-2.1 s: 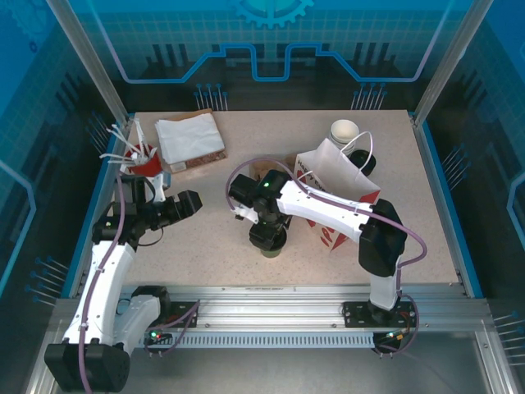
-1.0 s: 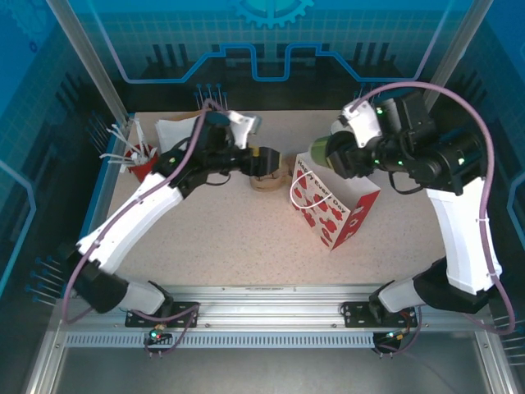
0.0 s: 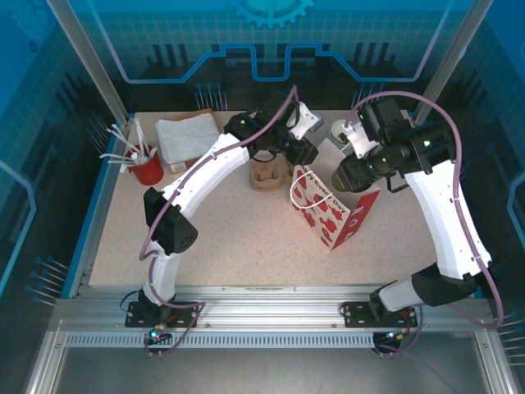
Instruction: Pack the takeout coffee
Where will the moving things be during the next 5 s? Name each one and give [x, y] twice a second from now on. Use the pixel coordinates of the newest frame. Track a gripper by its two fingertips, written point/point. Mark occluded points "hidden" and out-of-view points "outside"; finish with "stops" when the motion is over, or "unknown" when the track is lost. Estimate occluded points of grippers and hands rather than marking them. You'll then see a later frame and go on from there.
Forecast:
green coffee cup with black lid: [346, 179] [353, 192] [349, 185] [349, 189] [350, 195] [352, 195] [352, 197] [350, 201] [348, 205] stops
robot's right gripper: [347, 177]/[367, 167] [343, 187]/[361, 176] [339, 180]/[357, 170] [339, 185]/[357, 174] [339, 192]/[357, 181] [341, 188]/[359, 178] [346, 193]/[364, 184] [344, 198]/[362, 188] [342, 204]/[359, 194] [340, 206]/[357, 197] [338, 208]/[354, 199]

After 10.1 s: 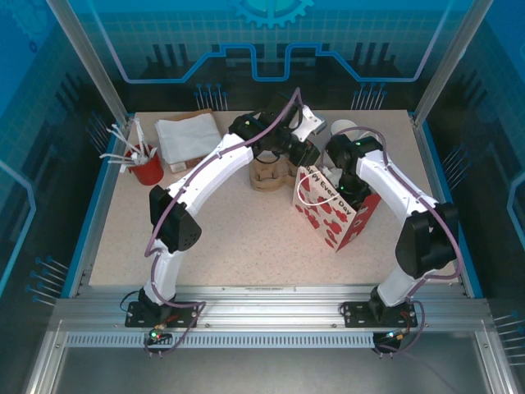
robot's right gripper: [336, 214]/[351, 206] [337, 214]/[353, 207] [337, 214]/[353, 207] [337, 214]/[353, 207] [337, 214]/[353, 206] [337, 214]/[353, 208] [337, 216]/[353, 209] [335, 214]/[355, 206] [331, 206]/[353, 196] [328, 197]/[352, 187] [328, 185]/[352, 175]

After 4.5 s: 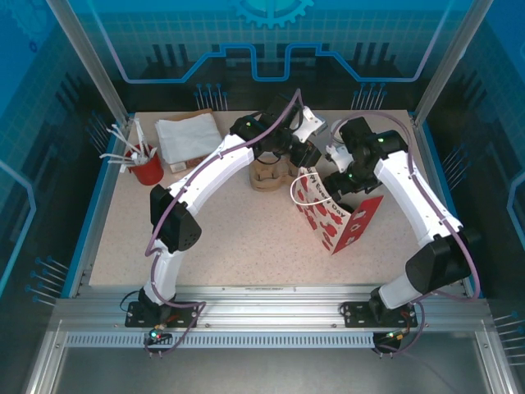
white wrapped straw: [142, 145] [142, 145] [142, 145] hidden hidden hidden hidden hidden hidden hidden [325, 172]
robot's left gripper: [314, 156]/[319, 160] [312, 154]/[320, 161] [308, 141]/[323, 150] [185, 129]/[204, 126] [140, 146]/[157, 138] [150, 145]/[166, 141] [152, 149]/[160, 148] [154, 140]/[155, 140] [184, 106]/[185, 106] [294, 151]/[295, 151] [316, 153]/[316, 154]
robot's right gripper: [328, 197]/[352, 187] [327, 186]/[352, 175] [337, 166]/[364, 152] [272, 175]/[292, 149] [257, 181]/[275, 154] [257, 184]/[274, 157] [257, 184]/[274, 157] [257, 185]/[275, 158] [299, 153]/[326, 132] [357, 139]/[393, 125] [357, 145]/[393, 132]

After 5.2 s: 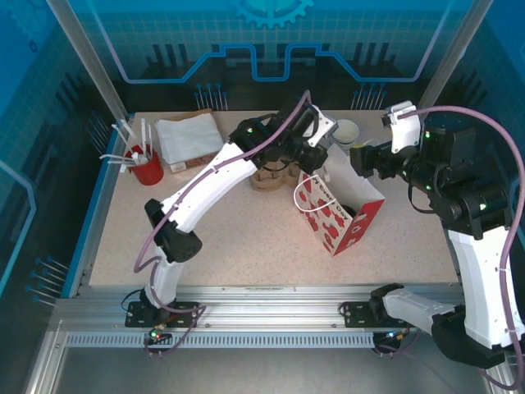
robot's left gripper: [320, 158]/[323, 159] [280, 143]/[291, 149] [174, 137]/[192, 133] [192, 143]/[210, 140] [187, 147]/[206, 145] [190, 151]/[205, 149] [194, 150]/[201, 149] [194, 150]/[202, 149] [195, 148]/[200, 148] [195, 145]/[200, 145] [196, 143]/[197, 143]
robot's right gripper: [356, 147]/[391, 135] [323, 166]/[350, 150] [259, 179]/[279, 156] [261, 177]/[282, 154] [260, 179]/[281, 155] [258, 181]/[279, 157] [259, 181]/[280, 158] [259, 182]/[279, 159] [257, 184]/[277, 160] stops

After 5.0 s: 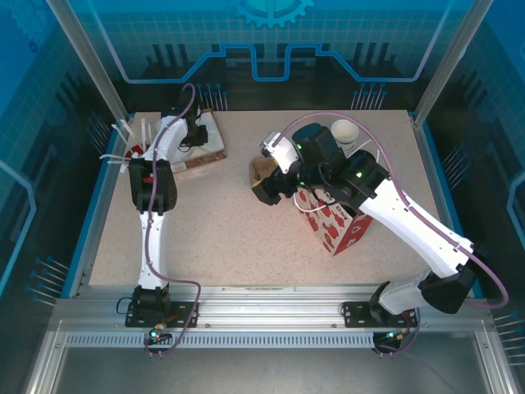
white paper napkin: [191, 134] [194, 107] [227, 107] [254, 130] [281, 130] [314, 141] [350, 158] [356, 167] [352, 175] [347, 183] [346, 189]
robot's left gripper: [196, 144]/[198, 144] [190, 110]/[190, 109] [225, 124]/[225, 123] [254, 149]/[255, 149] [261, 153]/[269, 154] [254, 163]/[268, 170] [253, 172]/[268, 179] [253, 175]/[268, 181] [254, 175]/[270, 182] [252, 176]/[270, 181] [249, 175]/[268, 181]
robot's right gripper: [256, 186]/[276, 163] [258, 177]/[279, 154] [262, 132]/[286, 122] [255, 116]/[271, 115] [277, 123]/[278, 123] [357, 123]/[357, 123] [356, 144]/[357, 144] [357, 159]/[357, 159] [345, 161]/[345, 160] [327, 178]/[336, 173] [333, 186]/[344, 181]

